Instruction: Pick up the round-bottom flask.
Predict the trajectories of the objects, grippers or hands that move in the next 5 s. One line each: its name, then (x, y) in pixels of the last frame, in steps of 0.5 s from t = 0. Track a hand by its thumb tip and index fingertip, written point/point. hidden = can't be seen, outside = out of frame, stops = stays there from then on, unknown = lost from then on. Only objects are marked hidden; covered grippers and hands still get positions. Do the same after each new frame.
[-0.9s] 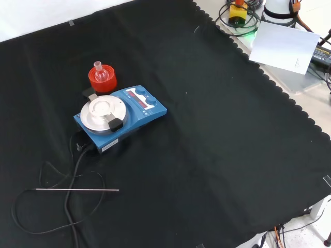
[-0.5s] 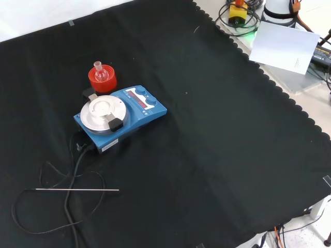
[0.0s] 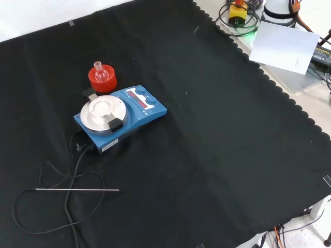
white robot hand: outside outside outside (140, 3)/(113, 1) (126, 12)/(98, 4) (114, 27)/(88, 18) (109, 54)/(85, 47) (107, 61)/(84, 55) (105, 64)/(84, 57) (108, 68)/(87, 61) (106, 68)/(87, 61)

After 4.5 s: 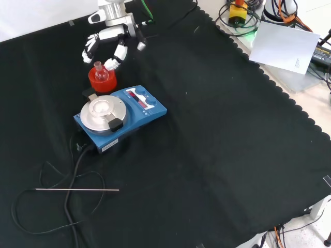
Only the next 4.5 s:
clear glass round-bottom flask: (101, 73) (101, 73) (101, 73) (101, 73) (101, 73) (101, 73) (100, 73) (101, 73) (99, 70) (98, 65)
white robot hand: (108, 68)/(87, 61) (106, 68)/(87, 61) (104, 69)/(86, 62) (104, 70)/(87, 63) (104, 70)/(88, 64) (103, 69)/(90, 63) (102, 69)/(90, 64) (103, 71)/(93, 65) (102, 68)/(93, 62) (102, 64)/(92, 57)

